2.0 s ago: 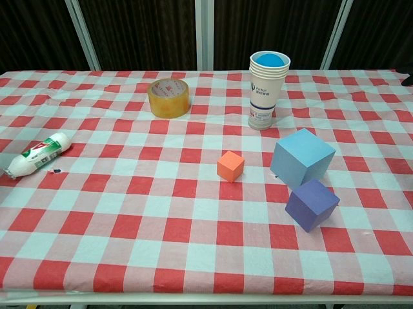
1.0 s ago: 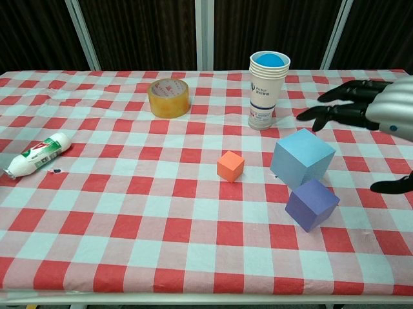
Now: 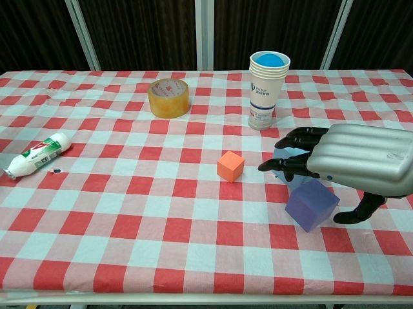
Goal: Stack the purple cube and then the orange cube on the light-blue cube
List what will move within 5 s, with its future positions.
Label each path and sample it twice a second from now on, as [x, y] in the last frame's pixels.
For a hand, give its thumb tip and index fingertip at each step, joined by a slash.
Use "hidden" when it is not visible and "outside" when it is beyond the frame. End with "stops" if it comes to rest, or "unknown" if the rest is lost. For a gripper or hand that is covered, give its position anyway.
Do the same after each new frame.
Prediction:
purple cube: [312, 205] [312, 205] [310, 195] [311, 161] [326, 122] [325, 128] [321, 131] [318, 135] stops
five-fingered robot hand: [334, 219]/[258, 168] [325, 218]/[254, 165] [321, 207]/[249, 149] [322, 172]/[245, 111] [337, 128]/[254, 79] [336, 133]/[259, 89] [330, 135]/[256, 93] [327, 138]/[256, 97] [334, 140]/[255, 95] [286, 126]/[200, 73] [249, 146]/[165, 110]

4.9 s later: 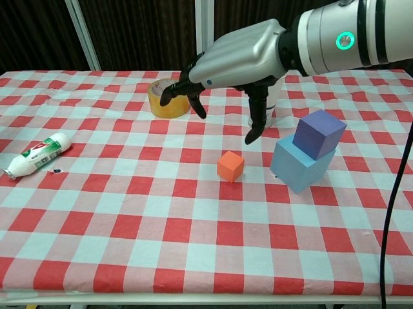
orange cube: [230, 166] [230, 166] [230, 166] [230, 166] [230, 166] [226, 158] [218, 125] [254, 83] [292, 69] [323, 85] [332, 97]
five-fingered robot hand: [247, 142]/[161, 104] [259, 162]/[181, 135] [252, 168]/[180, 144] [247, 174]/[181, 149] [240, 174]/[177, 150] [233, 165]/[175, 141] [225, 133]/[163, 106] [261, 91]/[194, 66] [299, 77]/[229, 53] [330, 93]/[260, 68] [339, 104]/[270, 79]

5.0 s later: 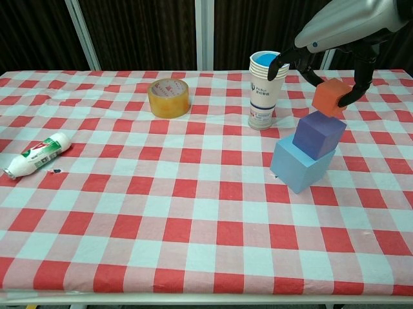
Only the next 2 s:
orange cube: [332, 97] [333, 107] [329, 111] stops
five-fingered robot hand: [339, 104]/[270, 79] [341, 114]/[271, 89] [337, 119]/[267, 94] [343, 122]/[269, 95] outside

